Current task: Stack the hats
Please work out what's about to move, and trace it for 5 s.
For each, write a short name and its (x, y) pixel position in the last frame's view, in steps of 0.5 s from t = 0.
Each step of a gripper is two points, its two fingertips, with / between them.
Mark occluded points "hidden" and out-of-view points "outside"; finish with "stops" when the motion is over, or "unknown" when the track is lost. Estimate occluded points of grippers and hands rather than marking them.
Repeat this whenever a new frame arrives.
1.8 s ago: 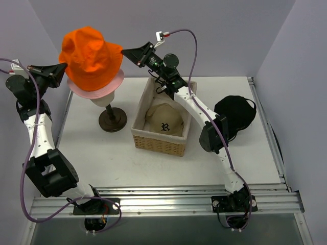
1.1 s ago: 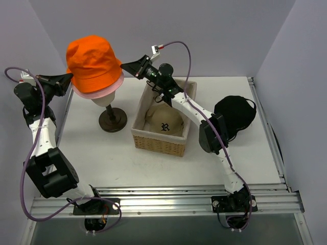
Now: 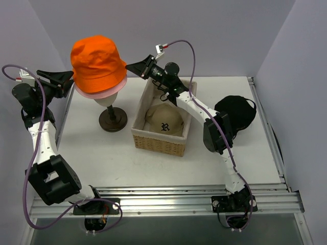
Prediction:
robot's left gripper: (72, 80)/(72, 72) (64, 81)/(68, 73) (77, 79)/(87, 75) (78, 83)/(95, 84) (52, 90)/(61, 81) (61, 79)/(64, 71) (70, 73)/(72, 67) (72, 69)/(72, 68) (72, 69)/(72, 69) (73, 69)/(73, 69) (74, 71)/(74, 71)
robot's right gripper: (126, 67)/(127, 67) (126, 67)/(127, 68) (125, 67)/(127, 68) (126, 66)/(128, 68) (125, 56)/(127, 58) (124, 57)/(126, 59) (123, 59)/(125, 61) (123, 59)/(124, 61) (120, 64)/(121, 66) (119, 64)/(120, 65) (119, 68)/(119, 68)

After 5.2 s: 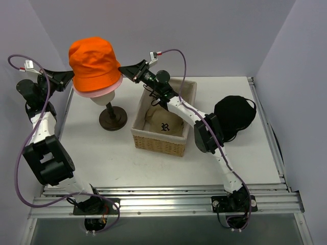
robot's left gripper: (74, 72)/(74, 72) (65, 77)/(66, 74) (77, 78)/(84, 75) (80, 85)/(95, 89) (85, 84)/(99, 91) (87, 83)/(98, 89) (86, 82)/(98, 90) (84, 82)/(97, 90) (86, 85)/(98, 93) (88, 86)/(97, 92) (92, 89)/(92, 89)
robot's right gripper: (119, 69)/(119, 69) (120, 69)/(121, 70) (121, 74)/(122, 75) (124, 79)/(125, 80) (128, 77)/(129, 78) (132, 76)/(133, 77) (134, 76)/(134, 77) (136, 75)/(136, 76) (137, 74)/(137, 75) (139, 74)/(139, 76) (140, 75)/(140, 77)

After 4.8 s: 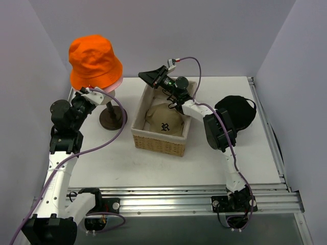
robot's left gripper: (90, 88)/(94, 90) (93, 89)/(93, 89) (94, 91)/(94, 91) (94, 92)/(94, 92) (94, 93)/(94, 93) (87, 90)/(98, 96) (59, 54)/(86, 60) (126, 77)/(143, 83) (135, 107)/(150, 110) (144, 122)/(161, 128) (142, 133)/(158, 142)
robot's right gripper: (139, 74)/(139, 75) (140, 76)/(140, 77) (141, 76)/(141, 77) (142, 76)/(142, 77) (142, 77)/(142, 78) (142, 76)/(142, 77) (147, 81)/(148, 82) (178, 91)/(182, 92) (191, 101)/(196, 102) (169, 99)/(181, 99) (165, 105)/(178, 105)

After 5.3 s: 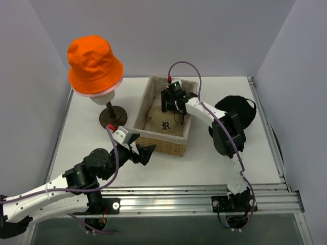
tan baseball cap: (165, 120) (166, 120) (168, 109) (174, 95) (195, 91) (212, 91) (215, 106) (220, 109) (223, 112) stops
robot's left gripper: (140, 134)/(156, 144) (131, 132)/(147, 142) (128, 131)/(144, 141) (129, 131)/(145, 141) (137, 129)/(154, 138) (160, 123)/(177, 133) (170, 111)/(186, 119) (185, 105)/(198, 115) (203, 103)/(213, 114) (214, 103)/(220, 112) (219, 109)/(219, 109)
robot's right gripper: (164, 109)/(175, 108) (168, 109)/(169, 109) (169, 92)/(170, 92) (172, 93)/(173, 93) (181, 68)/(183, 68) (211, 78)/(214, 78) (215, 95)/(217, 96) (221, 99)/(223, 99) (223, 101)/(225, 101) (224, 102)/(226, 103) (223, 101)/(230, 103)

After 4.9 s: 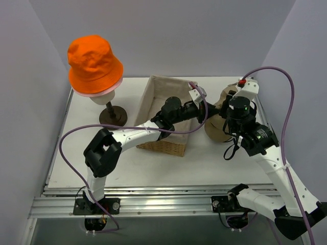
robot's right gripper: (224, 102)/(229, 103) (228, 89)/(241, 95) (240, 90)/(249, 94) (235, 92)/(244, 94) (241, 90)/(245, 91) (249, 93)/(253, 95) (249, 98)/(253, 100) (248, 100)/(252, 102) (247, 100)/(252, 102) (247, 97)/(254, 100) (244, 99)/(252, 102)

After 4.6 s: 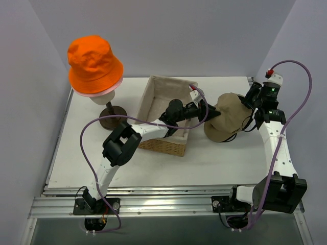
robot's right gripper: (246, 97)/(253, 100) (245, 99)/(252, 102) (248, 99)/(254, 102) (251, 100)/(256, 102) (255, 102)/(260, 105) (257, 100)/(263, 103) (253, 98)/(259, 101) (250, 99)/(256, 102) (251, 102)/(257, 105) (253, 103)/(259, 106) (255, 100)/(261, 103)

